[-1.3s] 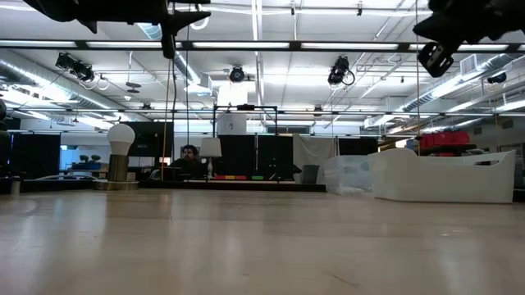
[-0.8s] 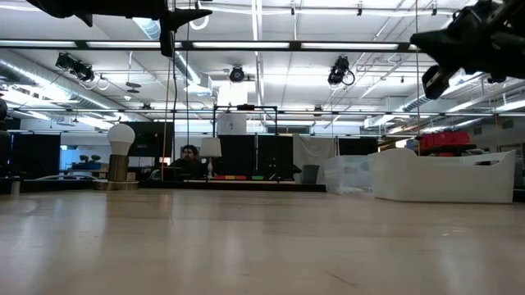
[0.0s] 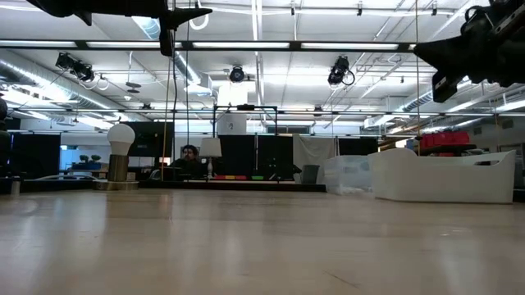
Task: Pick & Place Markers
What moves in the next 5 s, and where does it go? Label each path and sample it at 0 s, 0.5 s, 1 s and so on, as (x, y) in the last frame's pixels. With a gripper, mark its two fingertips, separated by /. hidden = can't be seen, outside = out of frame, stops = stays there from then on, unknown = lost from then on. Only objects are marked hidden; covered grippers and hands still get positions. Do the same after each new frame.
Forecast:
robot's left gripper: (213, 10)/outside (213, 6)/outside (213, 7)/outside (205, 7)/outside outside outside (126, 8)/outside (133, 72)/(126, 66) (138, 78)/(133, 74) (137, 74)/(131, 67) (137, 73)/(132, 64)
robot's right gripper: (415, 49)/(415, 49) (416, 72)/(415, 73) stops

